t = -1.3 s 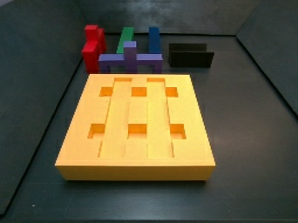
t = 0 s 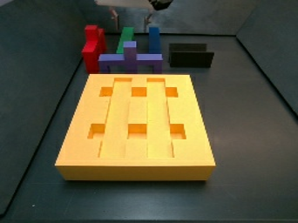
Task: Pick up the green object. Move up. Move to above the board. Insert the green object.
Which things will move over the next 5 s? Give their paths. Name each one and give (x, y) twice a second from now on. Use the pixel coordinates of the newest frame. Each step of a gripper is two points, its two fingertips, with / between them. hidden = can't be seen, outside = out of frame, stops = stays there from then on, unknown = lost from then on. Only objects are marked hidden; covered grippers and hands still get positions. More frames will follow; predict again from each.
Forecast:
robot gripper: (117, 30)/(145, 31) (111, 38)/(138, 40) (113, 41)/(133, 42) (117, 41)/(131, 43) (118, 41)/(131, 43) (118, 41)/(132, 42) outside outside outside outside outside

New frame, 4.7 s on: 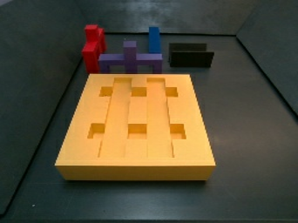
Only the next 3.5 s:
green bar: hidden hidden (115, 0) (95, 27) (111, 62) (115, 85) (117, 100) (118, 106)
robot gripper: outside outside outside (78, 32)/(113, 36) (99, 62)/(128, 65) (103, 84)/(129, 86) (106, 97)/(131, 99) (108, 101)/(132, 103)

